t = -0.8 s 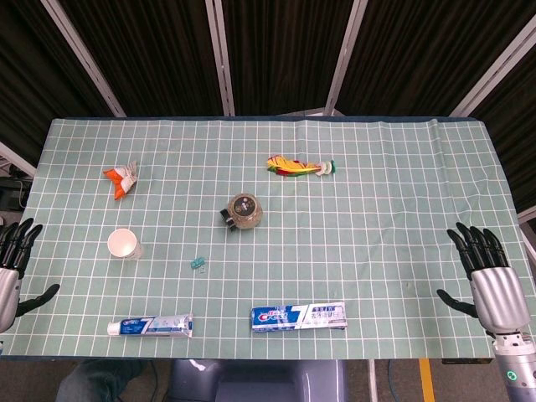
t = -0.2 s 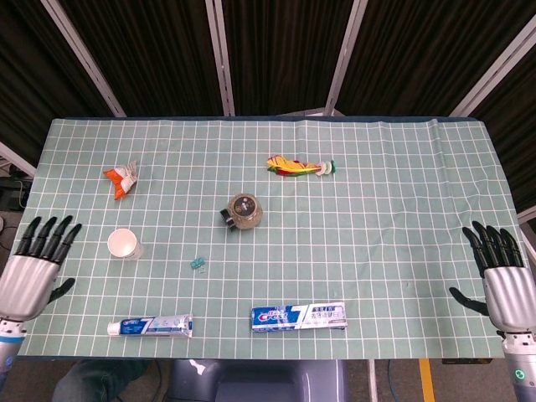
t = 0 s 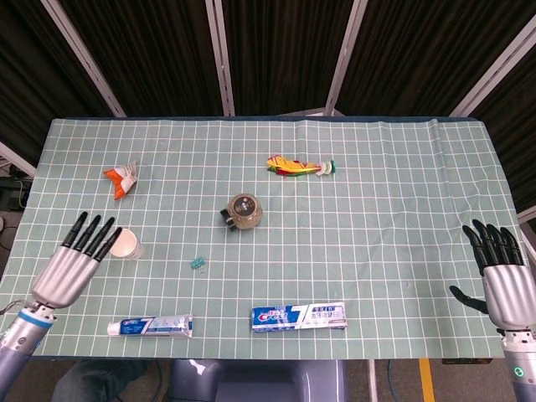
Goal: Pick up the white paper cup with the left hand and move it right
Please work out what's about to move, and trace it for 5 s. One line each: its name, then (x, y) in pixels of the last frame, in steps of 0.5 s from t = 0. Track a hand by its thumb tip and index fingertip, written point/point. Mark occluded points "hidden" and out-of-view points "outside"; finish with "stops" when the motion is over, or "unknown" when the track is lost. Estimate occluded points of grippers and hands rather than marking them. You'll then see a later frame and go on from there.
white paper cup: (125, 245) (125, 245) (125, 245) (119, 243) (128, 241) (139, 235) (146, 226) (148, 222) (147, 225) (146, 224) (150, 230)
left hand: (94, 270)/(121, 228) (131, 262)/(148, 227) (133, 260)/(148, 239) (123, 257)/(140, 240) (129, 253)/(129, 229) (135, 251)/(130, 209) (135, 248)/(136, 197) (138, 243)/(153, 198) (151, 241)/(167, 201) (151, 239)/(166, 211) (154, 241)/(166, 215)

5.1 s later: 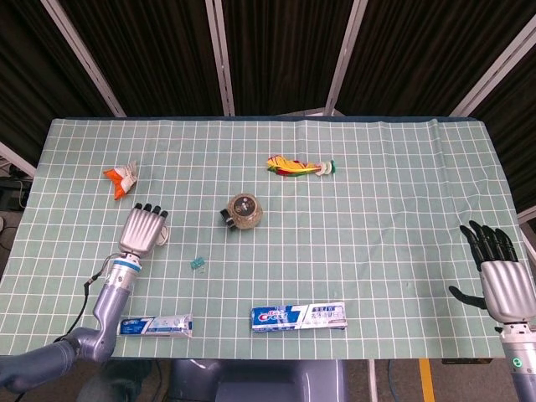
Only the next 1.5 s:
white paper cup: (152, 231) (173, 246) (189, 256) (196, 259)
left hand: (155, 241)/(166, 215) (175, 254)/(177, 230) (190, 264)/(190, 240) (198, 268)/(200, 235)

